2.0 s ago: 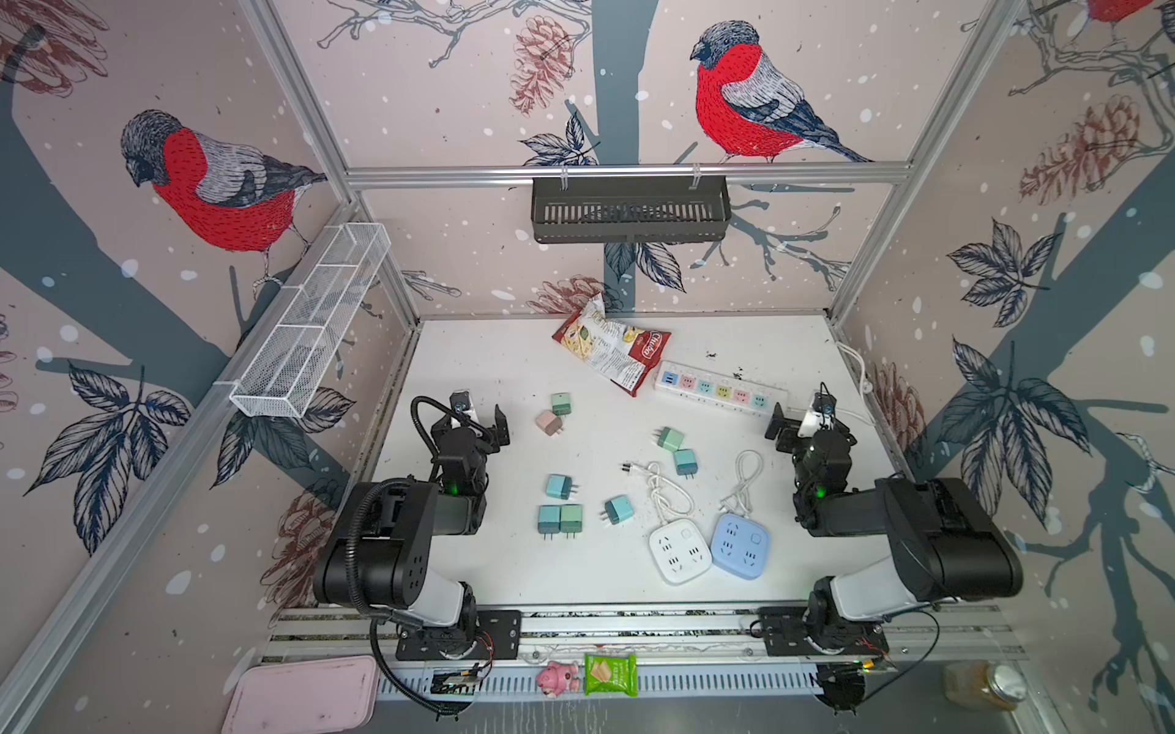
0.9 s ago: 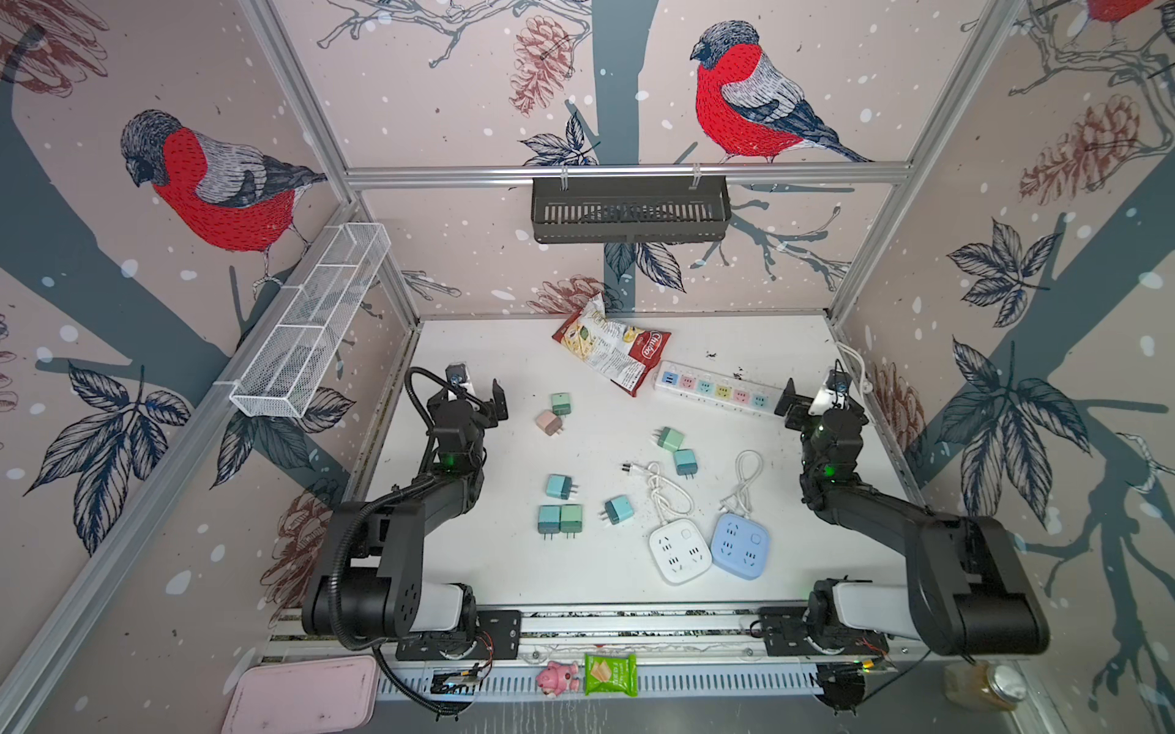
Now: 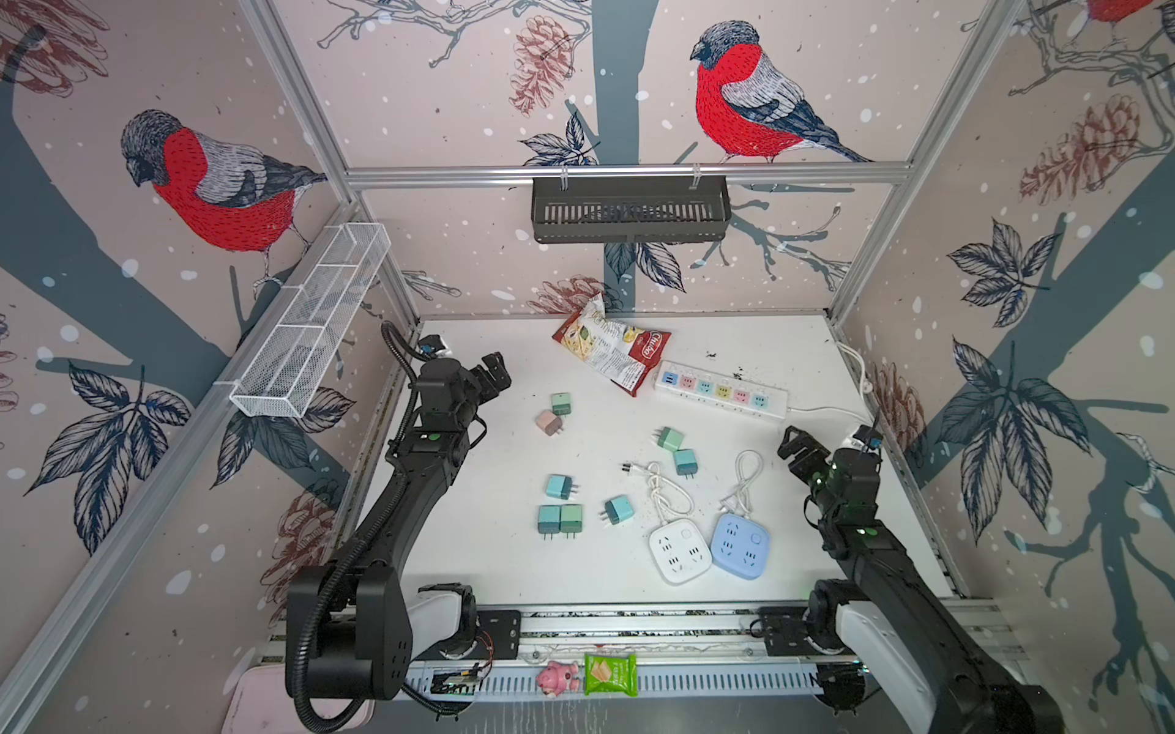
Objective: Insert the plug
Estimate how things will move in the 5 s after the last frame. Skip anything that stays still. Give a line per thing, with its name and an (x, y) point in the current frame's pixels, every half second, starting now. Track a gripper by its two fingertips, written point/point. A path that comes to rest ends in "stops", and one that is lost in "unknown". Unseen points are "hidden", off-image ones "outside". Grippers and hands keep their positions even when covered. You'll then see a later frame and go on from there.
long white power strip: (722, 391) (722, 391) (722, 391) (722, 397) (723, 419) (723, 424) (723, 424) (711, 422) (689, 418) (679, 418) (674, 418)
robot's left gripper: (460, 375)/(499, 355) (495, 369)/(521, 355) (514, 425)/(543, 421) (516, 434)/(547, 431) (499, 451)/(529, 443) stops
robot's right gripper: (789, 427)/(822, 455) (777, 384)/(806, 405) (709, 345)/(736, 354) (700, 367)/(726, 374) (679, 394)/(707, 400) (783, 386)/(819, 412) (795, 409)/(817, 433) (766, 407)/(784, 425) (732, 404)/(753, 418) (720, 406)/(746, 420) (734, 410)/(775, 417)

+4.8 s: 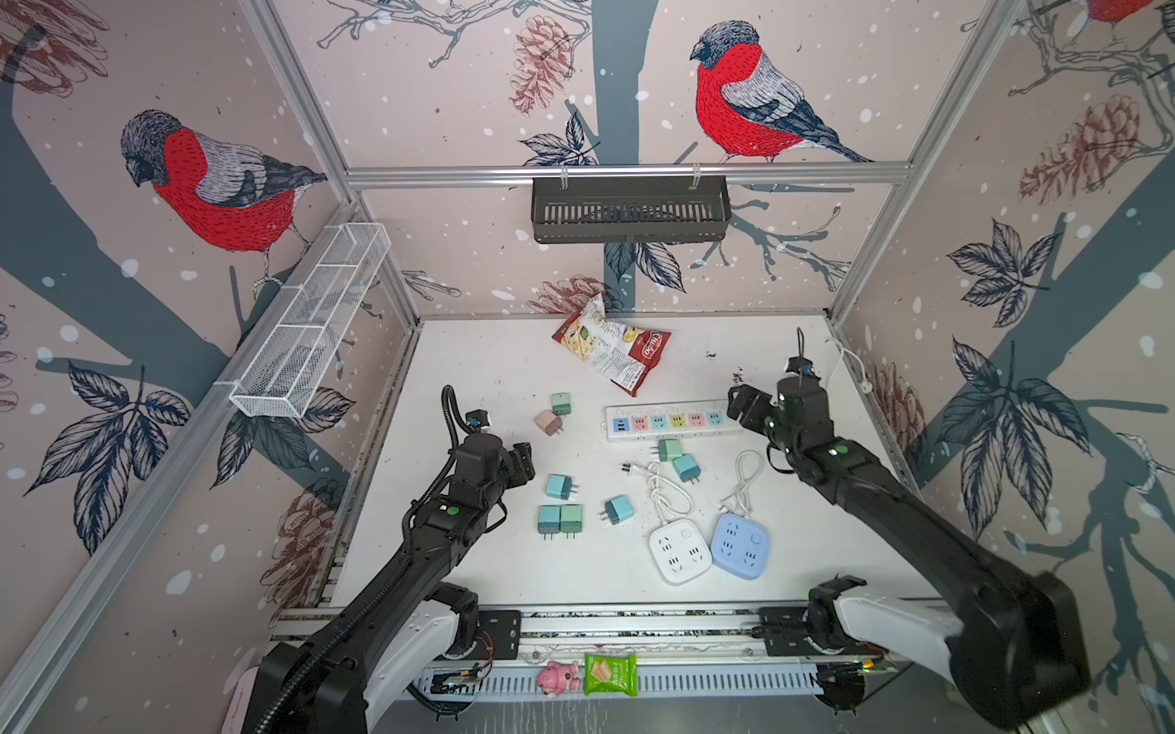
teal plug adapter: (687, 466) (687, 466) (687, 466) hidden (687, 468) (692, 461) (698, 451) (705, 442) (707, 467) (697, 485) (700, 487)
robot's left gripper: (497, 454)/(529, 446) (492, 453)/(524, 443) (489, 452)/(523, 442) (489, 453)/(523, 442) (489, 453)/(523, 443) (489, 453)/(524, 442) (493, 419)/(533, 402) (530, 410)/(558, 407) (632, 429)/(657, 449) (654, 439)/(675, 461) (679, 456)/(694, 485)
robot's right gripper: (731, 391)/(768, 406) (726, 424)/(765, 419) (676, 465)/(712, 457) (670, 469)/(706, 463) (675, 473)/(698, 468) (674, 469)/(691, 465) (679, 449)/(698, 444) (691, 444)/(710, 437) (695, 467)/(712, 453) (677, 495)/(692, 475) (710, 484)/(730, 464)

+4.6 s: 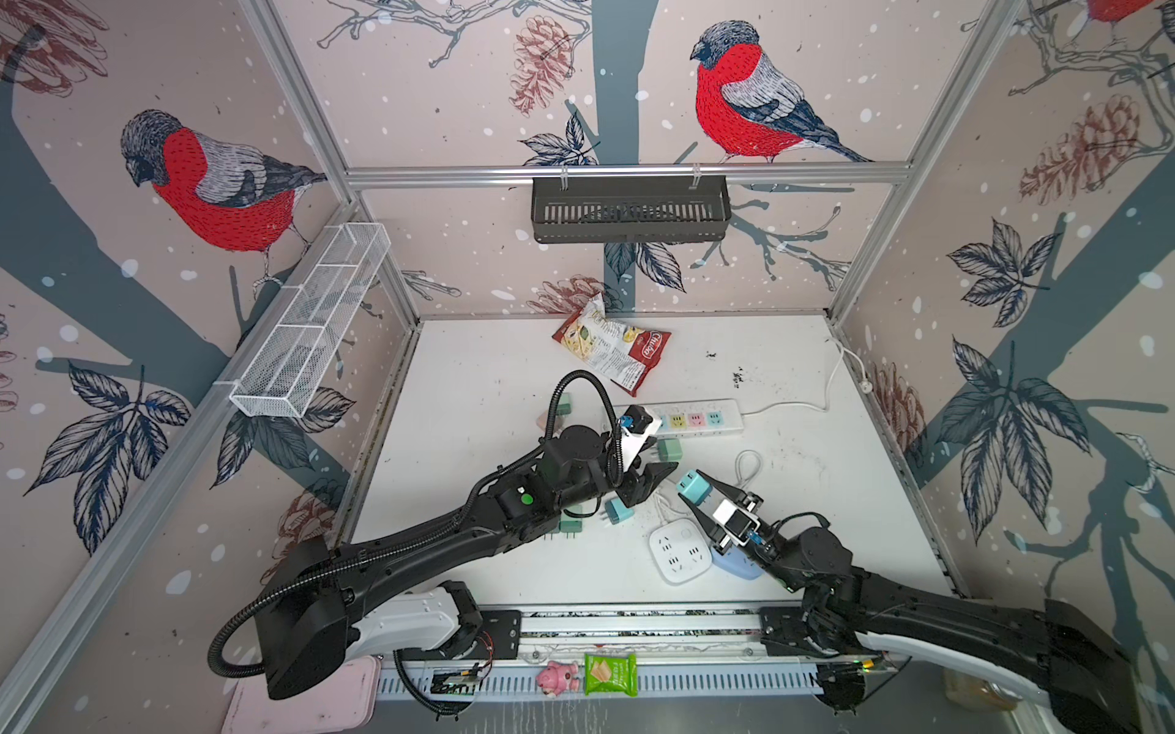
teal plug adapter: (694, 488) (701, 486) (709, 484) (701, 483) (697, 482) (696, 481) (684, 475) (646, 457) (621, 451) hidden hidden
robot's left gripper: (658, 442)/(677, 465) (678, 459)/(694, 490) (674, 464)/(688, 501) (688, 464)/(703, 499) (690, 458)/(707, 490) (706, 471)/(713, 486) (700, 472)/(707, 487) (631, 441)/(642, 452) (619, 435)/(630, 446) (637, 424)/(647, 435) (672, 404)/(681, 416)
robot's right gripper: (680, 493)/(696, 473) (712, 484)/(733, 464) (693, 490)/(712, 469) (673, 496)/(689, 475) (683, 490)/(701, 470) (685, 488)/(703, 468) (681, 494)/(714, 459) (729, 463)/(783, 431) (774, 421)/(826, 413) (733, 413)/(776, 408) (746, 405)/(787, 410)

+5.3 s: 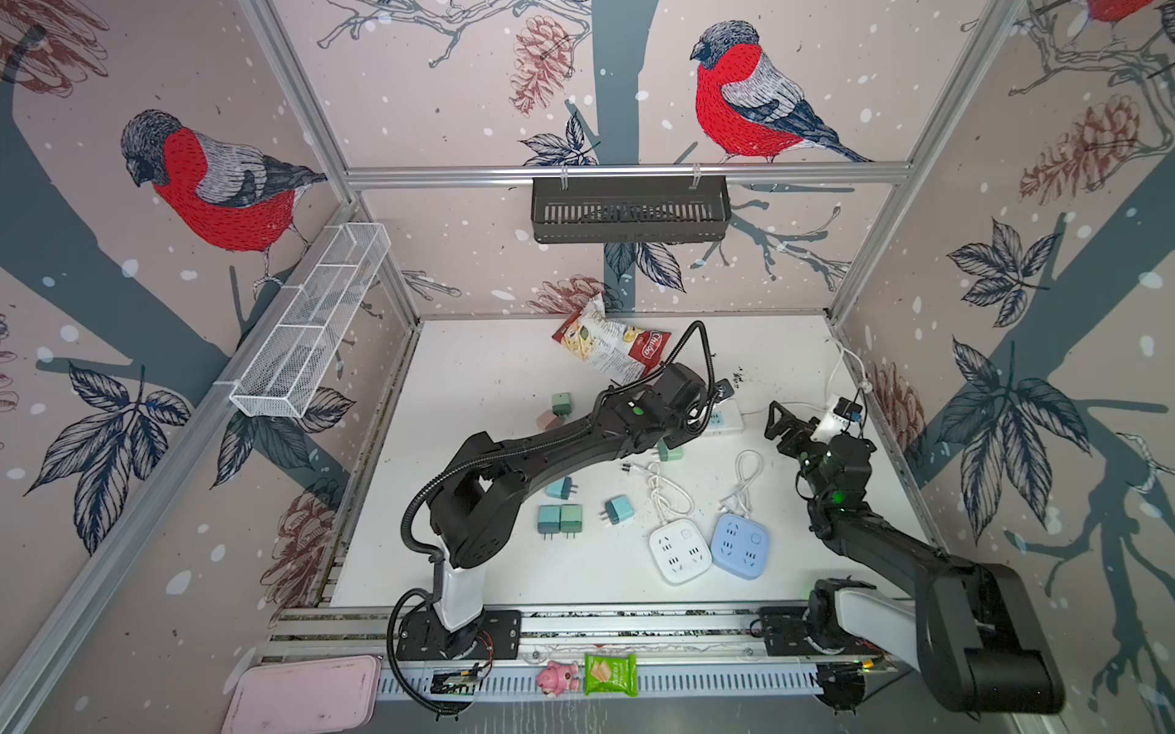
robot's left gripper: (686, 405)/(692, 417) (711, 403)/(716, 415) (720, 402)/(723, 415) (724, 406)/(726, 418) (725, 407)/(727, 420) (725, 405)/(727, 417) (717, 413)/(720, 425) (713, 415)/(716, 427) (710, 414)/(714, 429) (713, 375)/(726, 418) (639, 354)/(678, 395)
robot's right gripper: (773, 404)/(809, 419) (777, 410)/(811, 428) (778, 411)/(812, 429) (779, 411)/(813, 429) (779, 410)/(813, 428) (779, 410)/(813, 428) (779, 410)/(813, 428) (779, 410)/(813, 428) (780, 410)/(814, 429) (781, 407)/(816, 426) (807, 404)/(837, 436)

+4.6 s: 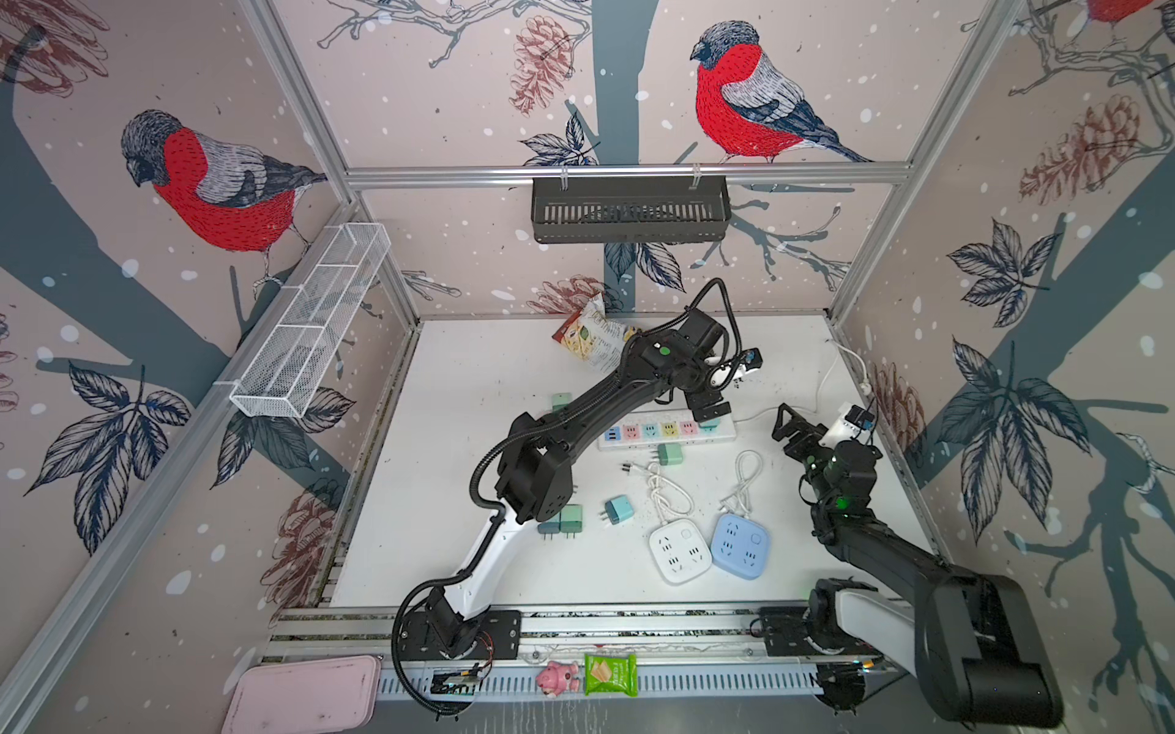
robot's left gripper: (714, 368)/(727, 411) (611, 360)/(657, 394) (507, 426)/(557, 427) (502, 421)/(550, 414) (502, 419)/(550, 410) stops
robot's right gripper: (783, 406)/(817, 425) (805, 405)/(835, 437) (726, 423)/(759, 435) (684, 435)/(725, 443) (658, 442)/(701, 446) (659, 449)/(704, 451) (683, 456)/(730, 463) (681, 462)/(710, 466) (663, 465)/(675, 466) (648, 445)/(659, 446) (657, 451)/(668, 452)

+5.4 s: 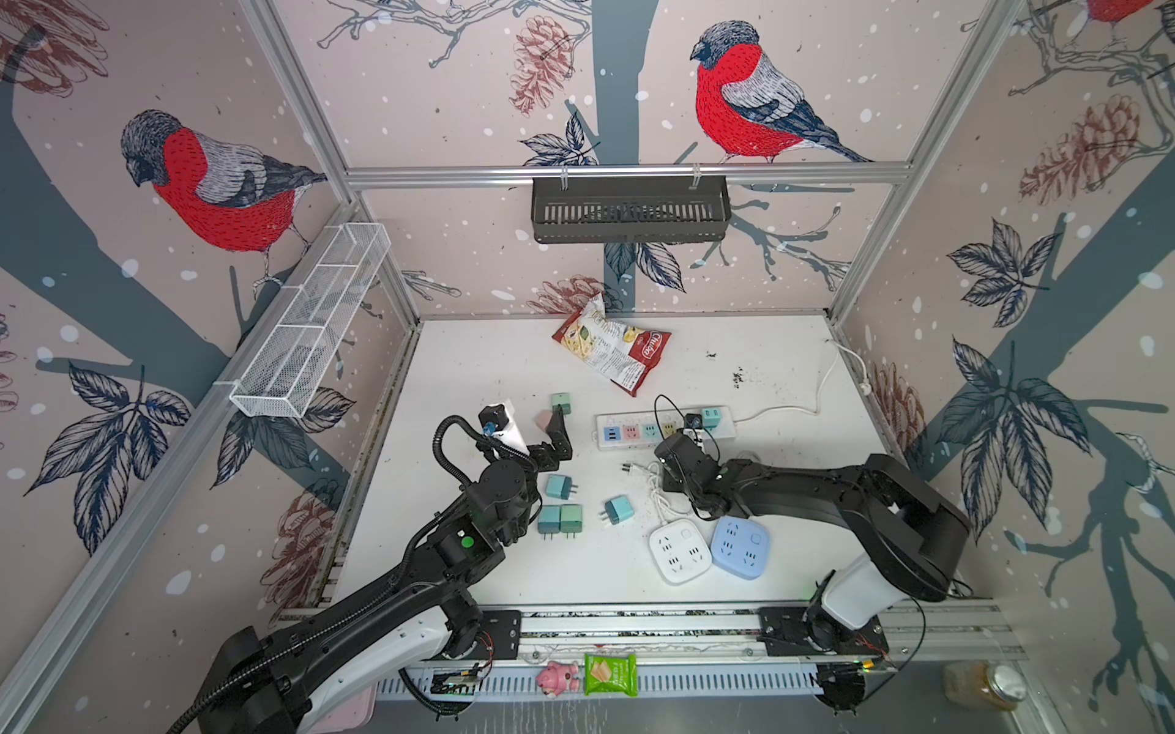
green plug adapter: hidden hidden hidden hidden hidden hidden (699, 453) (697, 462) (693, 477) (689, 493) (690, 491)
robot's left gripper: (509, 413)/(558, 407) (510, 414)/(560, 408) (527, 412)/(576, 413) (532, 409)/(582, 412) (535, 408)/(584, 412) (539, 408)/(588, 413) (565, 413)/(609, 431) (619, 428)/(648, 460) (658, 447)/(678, 486) (686, 465)/(701, 505) (694, 475)/(706, 511)
robot's right gripper: (672, 464)/(683, 465) (683, 457)/(714, 462) (687, 458)/(733, 462) (682, 462)/(713, 463) (684, 460)/(707, 461) (684, 459)/(703, 459) (685, 452)/(705, 449) (687, 474)/(707, 464) (686, 493)/(704, 475) (673, 503)/(690, 483) (675, 496)/(693, 478)

